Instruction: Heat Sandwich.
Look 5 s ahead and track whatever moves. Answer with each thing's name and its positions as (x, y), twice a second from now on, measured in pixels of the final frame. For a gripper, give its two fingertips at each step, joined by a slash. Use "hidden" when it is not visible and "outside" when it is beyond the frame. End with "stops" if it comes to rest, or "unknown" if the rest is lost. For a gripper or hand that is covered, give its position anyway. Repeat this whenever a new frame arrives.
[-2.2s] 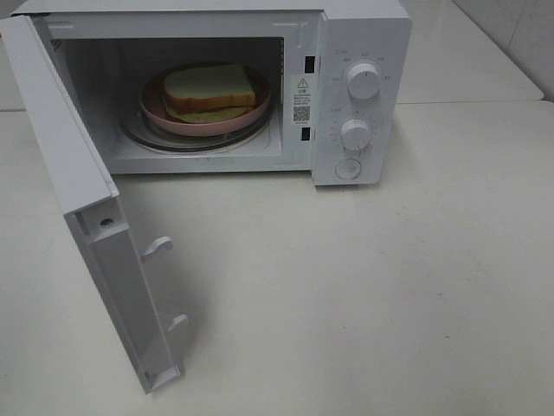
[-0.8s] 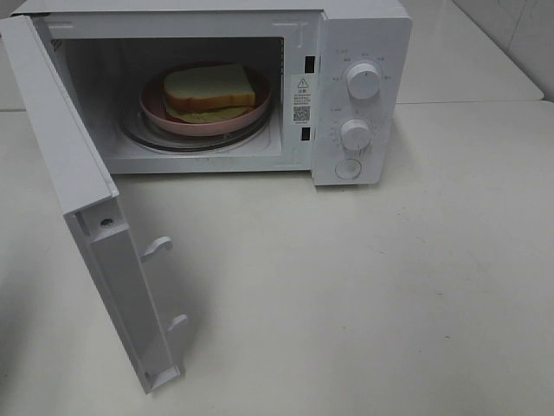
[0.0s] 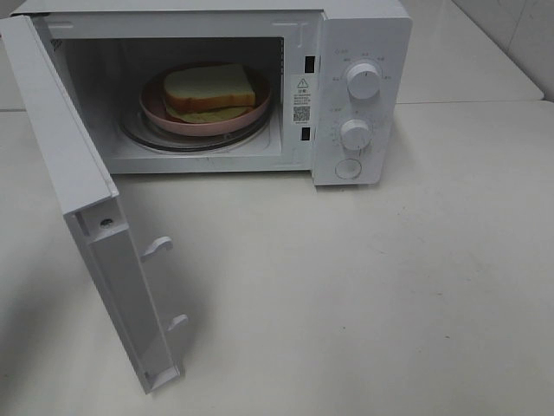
white microwave door: (87, 191) (87, 191) (134, 157) (172, 127) (176, 112) (176, 107) stops
left gripper: outside (33, 133)/(38, 139) (86, 120)/(91, 124) (136, 102)/(142, 104) (177, 71)/(184, 73) (220, 62)/(227, 63) (233, 61)/(241, 62) (250, 64)/(258, 66) (266, 67)/(274, 70) (258, 74)/(265, 77) (212, 85)/(219, 89)

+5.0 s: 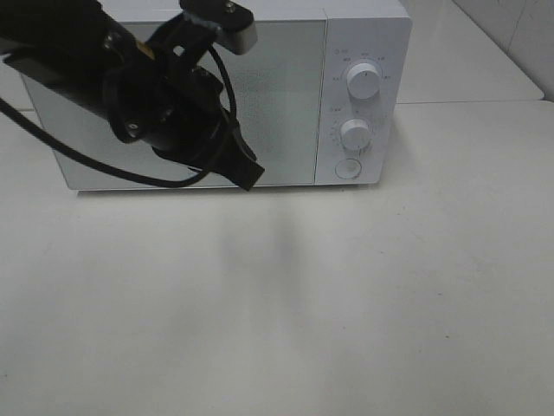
left gripper: (212, 85)/(219, 89) (116, 38)/(126, 42) outside outside outside outside outside outside outside outside outside

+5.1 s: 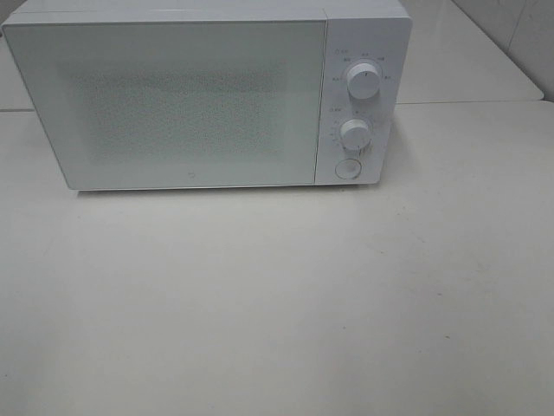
right gripper: outside outside outside outside (542, 52)/(552, 33) (444, 95)/(515, 72) (372, 143)/(435, 124) (353, 146)/(413, 133) (334, 149)/(391, 142) (324, 146)/(382, 142) (322, 143)/(378, 140)

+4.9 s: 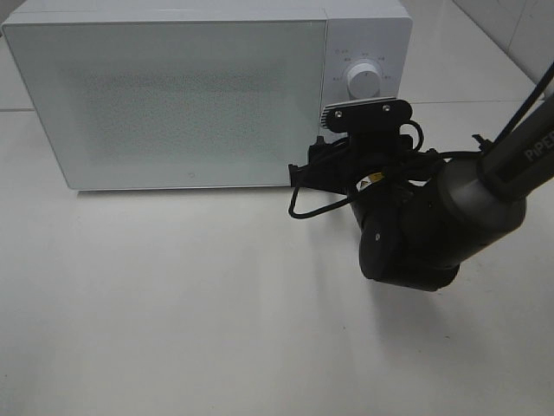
right gripper: (319, 144)/(377, 140) (334, 138)/(381, 136) (336, 138)/(377, 136) (337, 139)/(373, 137) (339, 137)/(371, 136) (341, 130)/(369, 140) (350, 122)/(361, 147) (358, 118)/(351, 149) (360, 109)/(343, 145) (355, 94)/(330, 135) (340, 85)/(312, 114)

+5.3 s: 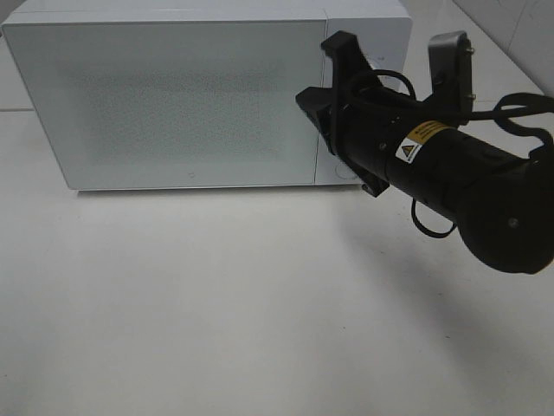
right gripper: (331, 80)/(301, 101) (331, 137)/(324, 153) (391, 185)/(416, 177) (461, 176)/(485, 166) outside outside outside outside outside outside outside

